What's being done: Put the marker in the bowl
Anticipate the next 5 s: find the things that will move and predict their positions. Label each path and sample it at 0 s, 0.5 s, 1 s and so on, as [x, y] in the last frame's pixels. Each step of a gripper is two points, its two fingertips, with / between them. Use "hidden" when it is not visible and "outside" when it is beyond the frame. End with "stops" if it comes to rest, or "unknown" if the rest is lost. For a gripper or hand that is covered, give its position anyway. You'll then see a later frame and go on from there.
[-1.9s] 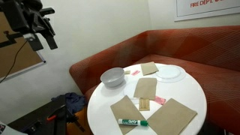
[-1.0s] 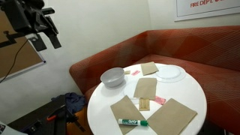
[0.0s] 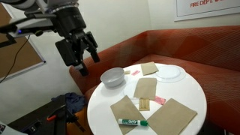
green and white marker: [133, 122] [133, 122] [133, 122] [133, 122] [133, 122] [133, 122] [133, 123] [133, 124] [136, 127] [137, 117] [132, 95]
gripper: [88, 74]/[97, 62] [104, 86]/[110, 72] [112, 101]/[118, 85] [119, 115]/[126, 97] [121, 123]/[128, 105] [120, 129]/[128, 110] [122, 132]/[128, 117] [125, 132]/[130, 121] [130, 128]/[131, 124] [132, 119]/[133, 115] [127, 97]/[128, 94]

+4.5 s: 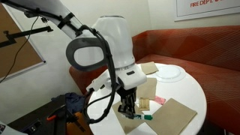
green and white marker: [137, 117] [131, 94] [125, 71] [119, 58] [114, 54] [111, 55] [109, 58] [108, 63] [109, 68] [112, 74] [114, 78]
gripper: [132, 118]/[133, 114] [127, 96]/[127, 93] [123, 70]/[122, 69] [118, 59]/[116, 59] [113, 55]/[111, 55] [111, 56]/[109, 56] [110, 58]/[108, 58] [109, 64]/[106, 64] [109, 68]/[106, 68] [109, 72]/[107, 72] [113, 72]/[105, 72]

